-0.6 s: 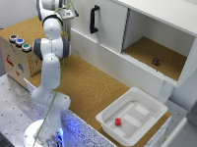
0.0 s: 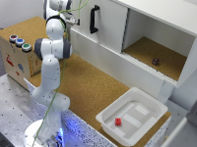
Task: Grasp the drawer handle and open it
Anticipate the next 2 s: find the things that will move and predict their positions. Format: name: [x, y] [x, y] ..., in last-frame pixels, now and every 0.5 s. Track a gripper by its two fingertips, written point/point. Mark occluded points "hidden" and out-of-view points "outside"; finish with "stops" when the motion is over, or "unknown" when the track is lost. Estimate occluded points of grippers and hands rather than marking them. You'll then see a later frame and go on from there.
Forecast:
gripper: [65, 30]/[54, 27] [62, 33]/[52, 29] [58, 39]/[47, 35] [58, 47]/[48, 42] [61, 51]/[53, 46]

